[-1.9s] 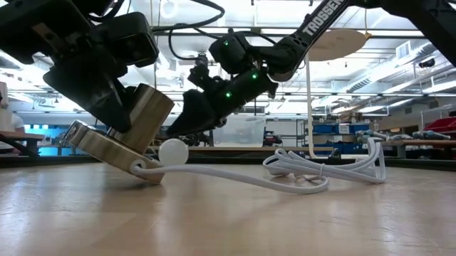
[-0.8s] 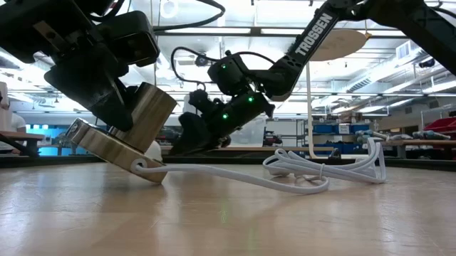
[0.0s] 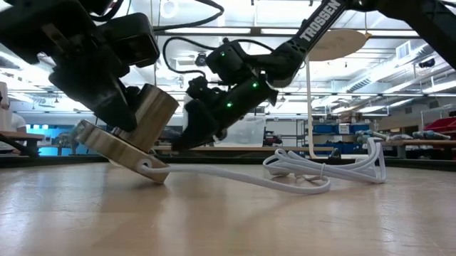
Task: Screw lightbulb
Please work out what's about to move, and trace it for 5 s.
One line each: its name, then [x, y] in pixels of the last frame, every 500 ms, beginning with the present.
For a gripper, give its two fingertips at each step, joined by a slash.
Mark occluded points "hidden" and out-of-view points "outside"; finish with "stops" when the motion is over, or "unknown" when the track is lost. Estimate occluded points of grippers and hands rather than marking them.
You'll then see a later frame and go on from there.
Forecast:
brass lamp base: [128, 137] [134, 146] [136, 150] stops
white lightbulb: [120, 153] [124, 153] hidden [162, 153] [167, 153] [177, 154] [187, 154] [198, 154] [204, 154] [209, 154] [202, 154]
robot's left gripper: [143, 139]/[131, 128] [160, 152]/[148, 143] [155, 88]/[145, 76] [130, 104]/[130, 104] [148, 138]/[148, 138] [158, 138]/[158, 138] [153, 142]/[153, 142] [178, 157]/[178, 157] [187, 146]/[187, 146] [211, 149]/[211, 149] [200, 151]/[200, 151]
robot's right gripper: [173, 148]/[178, 148] [192, 145]/[192, 145] [209, 142]/[209, 142] [226, 148]/[226, 148] [230, 125]/[230, 125] [233, 131]/[233, 131] [224, 120]/[224, 120] [226, 121]/[226, 121] [228, 123]/[228, 123] [236, 131]/[236, 131] [231, 126]/[234, 127]

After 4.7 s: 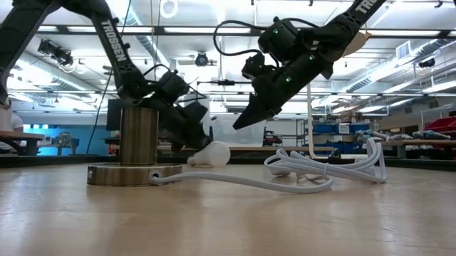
white lightbulb: [211, 154] [195, 154] [180, 153] [165, 153] [179, 154] [192, 154] [187, 154] [173, 154] [165, 154] [158, 154] [166, 154]
robot's left gripper: [215, 149]/[215, 149] [181, 160]/[181, 160] [179, 164]/[179, 164] [153, 152]/[153, 152] [166, 146]/[166, 146] [176, 135]/[176, 135] [185, 156]/[185, 156] [166, 145]/[172, 144] [154, 151]/[169, 151] [150, 153]/[167, 152] [155, 161]/[173, 160]
robot's right gripper: [234, 127]/[234, 128] [230, 125]/[234, 127] [221, 114]/[227, 119] [223, 117]/[229, 122] [219, 111]/[224, 116] [217, 110]/[222, 115] [218, 111]/[223, 115] [221, 117]/[226, 121] [220, 116]/[224, 120] stops

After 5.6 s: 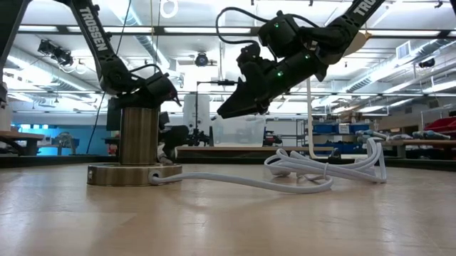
white lightbulb: [166, 153] [185, 131] [205, 106] [224, 69] [236, 42] [241, 31] [243, 26] [248, 35] [251, 36] [254, 36] [255, 35]
robot's left gripper: [157, 162]/[174, 161] [172, 153]/[178, 153] [191, 117]/[195, 117] [210, 86]/[212, 86] [221, 59]/[222, 58] [225, 51]/[226, 51] [226, 49]/[227, 49] [227, 52]/[228, 51] [236, 53]/[237, 52] stops
robot's right gripper: [218, 112]/[222, 116] [218, 108]/[221, 112] [234, 82]/[237, 87] [255, 40]/[253, 54] [254, 22]/[251, 45] [242, 17]/[242, 40] [241, 17]/[241, 38] [240, 21]/[241, 42] [243, 27]/[243, 46] stops

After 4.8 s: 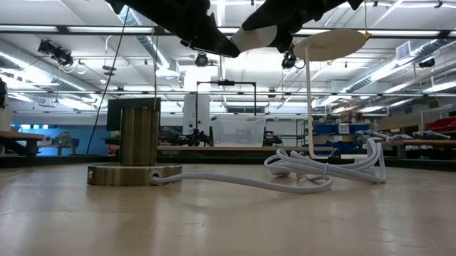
brass lamp base: [136, 150] [136, 150] [136, 150] [140, 150] [145, 151] [195, 151] [223, 151] [226, 151] stops
white lightbulb: [255, 36] [253, 33] [255, 30] [257, 32] [259, 36] [259, 35] [262, 33] [254, 29] [243, 61] [242, 71] [241, 90]
white bundled power cord: [304, 169] [304, 169] [304, 169] [304, 169] [306, 169] [318, 170] [321, 169] stops
robot's left gripper: [235, 53]/[237, 53] [231, 56]/[234, 55] [203, 50]/[202, 45] [138, 79]/[134, 69] [124, 149]/[121, 133] [178, 147]/[180, 143] [206, 143]/[207, 142] [208, 142]/[209, 141] [212, 138]/[213, 137] stops
robot's right gripper: [243, 29]/[243, 45] [243, 25]/[243, 41] [245, 22]/[245, 38] [247, 23]/[245, 39] [250, 28]/[248, 44] [250, 26]/[248, 42] [257, 26]/[254, 44] [249, 22]/[244, 40] [239, 60]/[231, 72] [240, 70]/[231, 82] [242, 95]/[231, 105]

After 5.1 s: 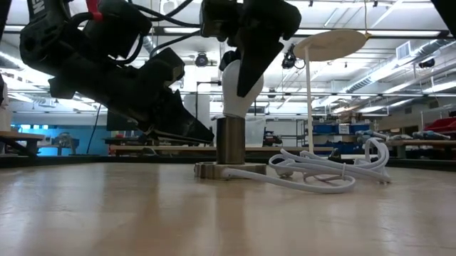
white lightbulb: [241, 93] [236, 93] [232, 93] stops
robot's right gripper: [242, 96]/[231, 106] [235, 92]/[224, 103] [230, 94]/[218, 103] [231, 95]/[219, 103] [233, 97]/[219, 103] [234, 84]/[217, 91] [236, 86]/[221, 91] [229, 86]/[229, 96] [222, 82]/[228, 94] [233, 82]/[216, 84] [247, 82]/[215, 83]

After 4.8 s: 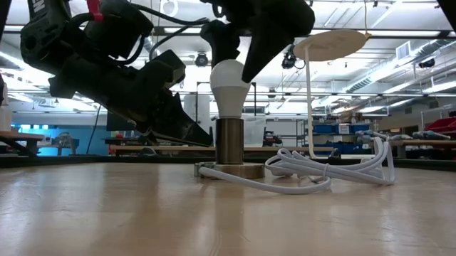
white lightbulb: [230, 93] [229, 94] [228, 94] [222, 94] stops
robot's left gripper: [210, 142]/[211, 142] [210, 143]/[211, 142] [209, 143]/[210, 143] [208, 145]/[209, 144] [208, 145]/[208, 144] [209, 143]/[209, 143] [208, 142]/[208, 141] [211, 133]/[211, 133] [204, 127]/[204, 127] [199, 102]/[199, 102] [202, 100]/[202, 100]
robot's right gripper: [247, 80]/[215, 82] [240, 92]/[217, 93] [240, 92]/[229, 100] [230, 96]/[223, 107] [232, 100]/[226, 108] [245, 109]/[237, 113] [259, 79]/[255, 82] [254, 67]/[254, 67] [234, 14]/[232, 20] [225, 37]/[223, 45] [224, 55]/[217, 66]

